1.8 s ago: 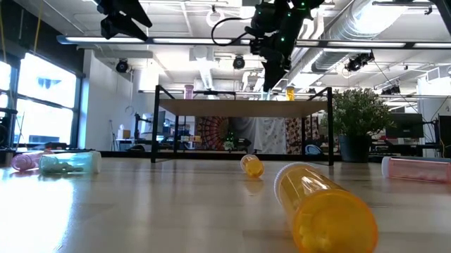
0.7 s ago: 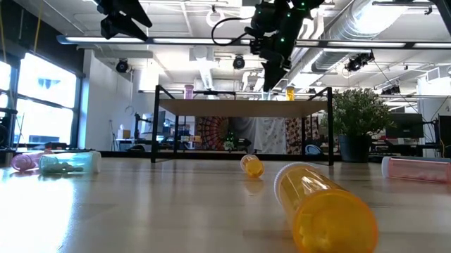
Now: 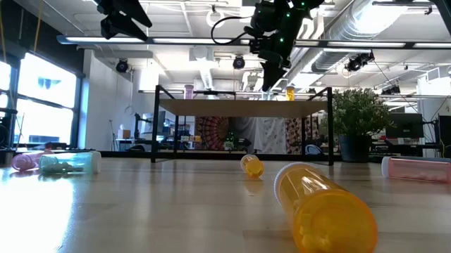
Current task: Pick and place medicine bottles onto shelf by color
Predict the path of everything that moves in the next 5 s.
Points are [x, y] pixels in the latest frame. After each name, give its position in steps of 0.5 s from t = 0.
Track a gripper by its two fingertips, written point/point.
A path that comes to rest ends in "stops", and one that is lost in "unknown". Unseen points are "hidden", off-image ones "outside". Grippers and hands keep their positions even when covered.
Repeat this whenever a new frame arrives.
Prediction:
robot's left gripper: [148, 39]/[151, 28] [148, 39]/[151, 27] [133, 41]/[136, 26] [94, 53]/[102, 39] [55, 85]/[74, 77] [39, 116]/[63, 112] [30, 132]/[59, 131] [28, 148]/[59, 149] [23, 158]/[55, 160] [31, 162]/[48, 163] [39, 159]/[52, 160]
robot's right gripper: [264, 91]/[267, 91] [264, 82]/[268, 83] [260, 54]/[266, 58] [255, 39]/[262, 45] [265, 46]/[269, 50] stops

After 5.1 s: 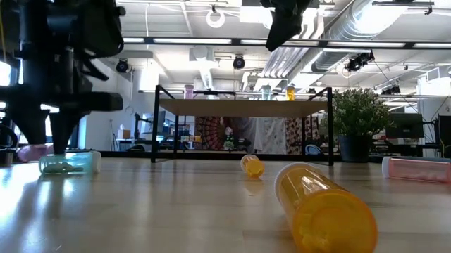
purple pill bottle: [38, 153] [94, 103] [147, 64] [177, 39] [194, 22] [195, 20] [191, 29] [187, 41] [185, 48] stops
robot's left gripper: [46, 154]/[59, 155] [103, 105]/[113, 101] [154, 65]/[161, 60] [183, 40]/[188, 36] [203, 13]/[206, 7] [200, 17]/[204, 14] [195, 34]/[198, 33] [191, 46]/[194, 45] stops
robot's right gripper: [267, 49]/[270, 52] [266, 47]/[269, 51] [261, 45]/[267, 50] [252, 37]/[258, 44] outside/[231, 8] outside outside/[221, 3] [202, 17]/[209, 36] [195, 30]/[204, 46] [190, 2]/[197, 20] [186, 26]/[196, 42]

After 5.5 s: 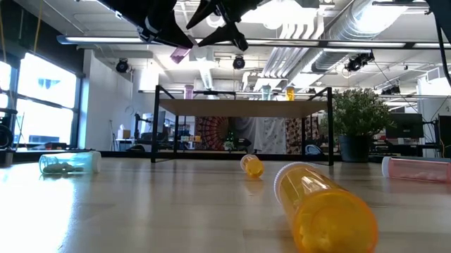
purple pill bottle: [183, 49] [185, 47] [185, 47] [185, 47] [189, 50] [197, 55] [206, 60] [207, 46] [206, 37] [203, 33] [202, 30]
robot's left gripper: [190, 47]/[192, 47] [191, 44]/[194, 43] [192, 43]/[194, 42] [191, 43]/[195, 42] [188, 45]/[195, 43] [176, 46]/[185, 42] [172, 47]/[179, 41] [180, 45]/[185, 35] [191, 47]/[195, 36] [201, 43]/[204, 33] [203, 39]/[205, 30]
robot's right gripper: [188, 29]/[198, 45] [185, 31]/[196, 47] [187, 34]/[193, 43] [187, 34]/[193, 43] [191, 40]/[197, 49] [200, 52]/[206, 59] [205, 49]/[209, 55] [213, 29]/[214, 36] [207, 23]/[207, 31] [207, 21]/[207, 30] [206, 16]/[206, 25]

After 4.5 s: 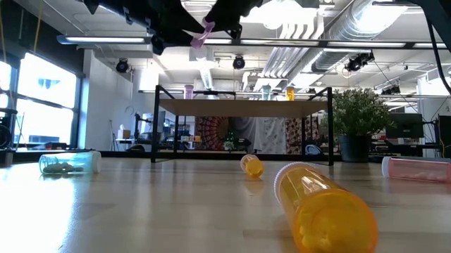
purple pill bottle: [203, 33] [202, 30] [202, 31] [202, 32] [201, 34] [197, 34] [191, 48] [184, 62] [186, 79] [183, 86] [183, 87]
robot's left gripper: [201, 43]/[204, 33] [203, 39]/[205, 30] [203, 37]/[204, 31] [203, 38]/[204, 32] [201, 40]/[204, 35] [197, 40]/[201, 36] [178, 42]/[183, 39] [182, 65]/[189, 63] [184, 81]/[191, 80] [182, 87]/[189, 86] [180, 90]/[188, 89]
robot's right gripper: [207, 21]/[207, 30] [206, 16]/[206, 25] [206, 16]/[206, 25] [205, 16]/[205, 28] [206, 21]/[207, 34] [212, 9]/[213, 22] outside/[234, 6] outside/[240, 6] outside/[240, 6] [241, 3]/[243, 12] [241, 3]/[243, 12]

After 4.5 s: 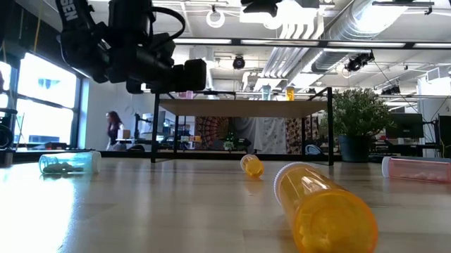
robot's left gripper: [182, 87]/[189, 86] [180, 90]/[188, 89] [180, 91]/[187, 91] [178, 92]/[185, 91] [177, 92]/[188, 91] [178, 88]/[191, 87] [177, 87]/[190, 86] [175, 86]/[188, 85] [174, 84]/[188, 82] [175, 53]/[189, 48] [175, 4]/outside

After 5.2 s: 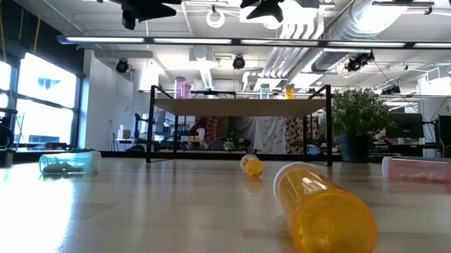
robot's left gripper: [177, 12]/[181, 2] [171, 41]/[170, 33] [177, 78]/[180, 73] [181, 88]/[184, 83] [181, 87]/[185, 82] [179, 85]/[183, 81] [176, 88]/[181, 84] [176, 88]/[181, 84] [177, 88]/[182, 82] [180, 85]/[185, 79] [180, 88]/[185, 83]

